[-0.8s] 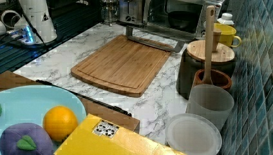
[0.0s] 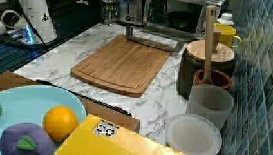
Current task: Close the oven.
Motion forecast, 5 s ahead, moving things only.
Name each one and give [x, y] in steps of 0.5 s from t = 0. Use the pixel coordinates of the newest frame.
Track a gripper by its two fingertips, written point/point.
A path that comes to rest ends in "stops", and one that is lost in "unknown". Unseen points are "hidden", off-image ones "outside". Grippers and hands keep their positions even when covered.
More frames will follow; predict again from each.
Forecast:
toaster oven door: [160, 36] [160, 36] [160, 36] [160, 36] [160, 36] [160, 36] [160, 36] [160, 36] [160, 36] [161, 31] [162, 26]
robot gripper: outside outside [143, 24]/[146, 24] [147, 35]/[150, 35] [148, 37]/[151, 38] [148, 38]/[151, 38] [149, 38]/[151, 38] [149, 40]/[152, 40] [150, 43]/[152, 43] [152, 35]/[155, 35] [155, 27]/[158, 27]

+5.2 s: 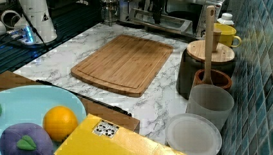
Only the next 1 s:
toaster oven door: [163, 24] [167, 20] [171, 16]

